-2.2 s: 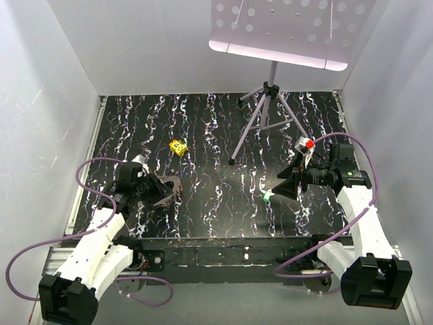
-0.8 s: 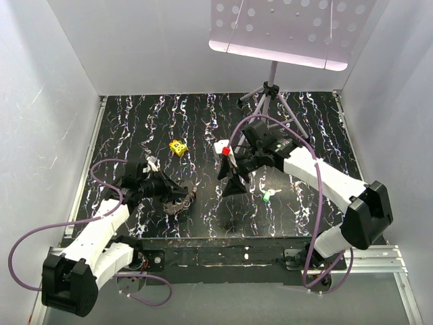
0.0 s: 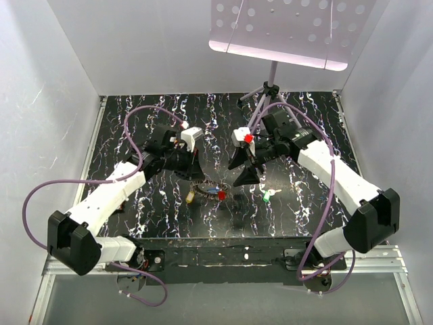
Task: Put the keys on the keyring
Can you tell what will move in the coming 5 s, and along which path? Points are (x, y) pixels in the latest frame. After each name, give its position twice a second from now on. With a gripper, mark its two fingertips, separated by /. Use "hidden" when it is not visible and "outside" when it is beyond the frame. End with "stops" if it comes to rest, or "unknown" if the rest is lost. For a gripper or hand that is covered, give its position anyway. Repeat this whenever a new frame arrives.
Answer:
large metal keyring with keys: (210, 191) (215, 200) (216, 202) (219, 204) (221, 205) (221, 207) (223, 207) (225, 206) stops
robot's left gripper: (204, 178)/(205, 178) (216, 182)/(217, 184) (218, 187)/(219, 189) (219, 187)/(219, 188) (219, 188)/(220, 190) (219, 190)/(220, 191) (201, 179)/(212, 196) (209, 185)/(214, 193) (217, 190)/(222, 198) (217, 190)/(224, 201) (220, 191)/(226, 203)
robot's right gripper: (232, 185)/(228, 170) (229, 186)/(225, 174) (225, 191)/(222, 182) (222, 192)/(220, 185) (221, 191)/(220, 188) (220, 192)/(220, 192) (225, 195)/(225, 195) stops

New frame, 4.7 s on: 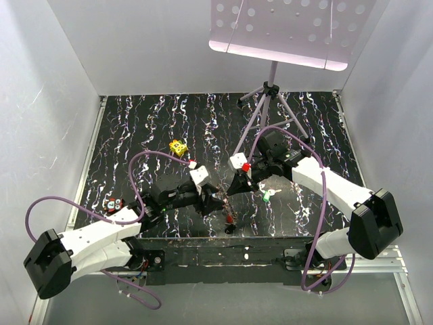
robot's left gripper: (218, 191)/(225, 202) (220, 191)/(226, 201) (221, 190)/(226, 198) (222, 191)/(226, 198) (223, 191)/(227, 198) (226, 196)/(227, 198) (221, 197)/(221, 199) (222, 195)/(223, 196) stops

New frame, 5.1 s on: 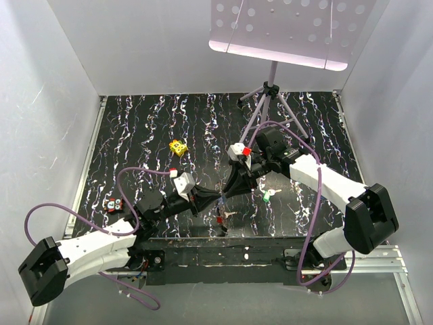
robot's left gripper: (220, 193)/(221, 194) (221, 193)/(221, 195) (220, 192)/(221, 194) (219, 191)/(220, 193) (218, 190)/(219, 191) (200, 180)/(212, 199) (203, 178)/(215, 201) (203, 174)/(214, 195) (212, 180)/(219, 193) (217, 183)/(220, 188) (219, 186)/(220, 188)
robot's right gripper: (225, 196)/(223, 191) (224, 195)/(222, 192) (223, 196)/(222, 193) (222, 197)/(220, 192) (219, 195)/(219, 195) (221, 200)/(221, 200) (225, 184)/(225, 184) (226, 184)/(226, 184) (222, 185)/(222, 185) stops

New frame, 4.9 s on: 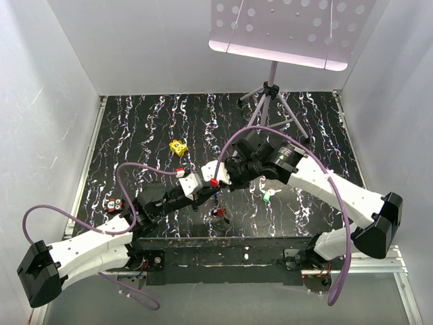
large metal keyring with keys: (220, 204) (210, 202) (208, 201) (207, 200) (209, 201) (209, 203) (223, 206) stops
robot's left gripper: (219, 186)/(220, 188) (209, 190)/(209, 191) (203, 186)/(204, 188) (204, 185)/(205, 187) (203, 185)/(204, 186) (199, 183)/(203, 189) (184, 175)/(199, 199) (201, 180)/(214, 203) (215, 186)/(222, 200) (220, 187)/(224, 197) (222, 189)/(225, 196)
robot's right gripper: (221, 187)/(221, 187) (220, 187)/(218, 178) (215, 187)/(212, 179) (208, 186)/(206, 181) (205, 186)/(204, 185) (206, 188)/(206, 188) (226, 195)/(226, 195) (228, 196)/(228, 196) (226, 195)/(226, 195) stops

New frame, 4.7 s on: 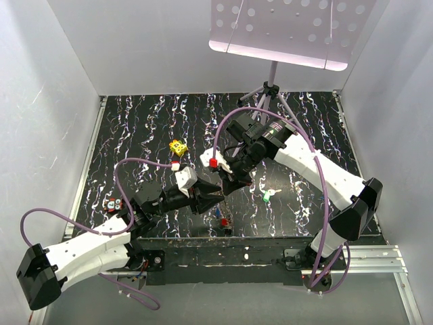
large metal keyring with keys: (225, 209) (225, 209) (214, 210) (212, 216) (213, 220) (213, 215) (212, 210) (213, 209) (212, 207) stops
robot's left gripper: (221, 188)/(225, 197) (223, 192)/(224, 194) (213, 194)/(214, 196) (215, 202)/(215, 204) (214, 206)/(214, 208) (211, 203)/(212, 206) (207, 191)/(207, 193) (210, 190)/(211, 192) (211, 188)/(211, 190) stops
robot's right gripper: (224, 194)/(224, 194) (224, 194)/(224, 194) (228, 193)/(225, 185) (231, 194)/(226, 186) (232, 196)/(227, 188) (232, 197)/(227, 188) (231, 198)/(227, 190) (222, 195)/(218, 188) (217, 192)/(214, 187) (213, 192)/(212, 190) (212, 189)/(212, 189)

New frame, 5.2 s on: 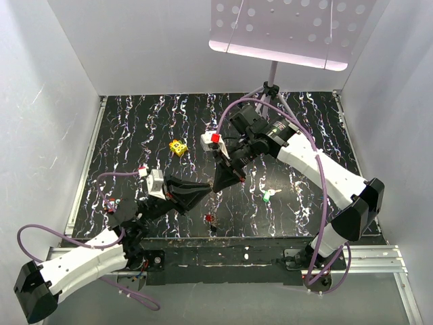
large metal keyring with keys: (212, 204) (213, 208) (214, 209) (213, 208) (213, 207) (214, 207) (212, 211) (208, 210) (206, 210) (198, 209) (199, 210)
robot's left gripper: (209, 184)/(211, 187) (208, 183)/(213, 193) (212, 188)/(215, 193) (213, 189)/(214, 192) (212, 189)/(214, 192) (213, 190)/(213, 192) (208, 195)/(209, 197) (206, 193)/(207, 195) (204, 192)/(204, 194) (198, 194)/(199, 196) (196, 195)/(197, 197)
robot's right gripper: (213, 191)/(213, 191) (214, 192)/(214, 192) (214, 192)/(214, 192) (214, 192)/(214, 192) (214, 192)/(214, 192) (214, 192)/(214, 192) (225, 191)/(220, 181) (259, 171)/(258, 161) (271, 189)/(275, 185) (273, 177)/(277, 177) (271, 177)/(276, 178)

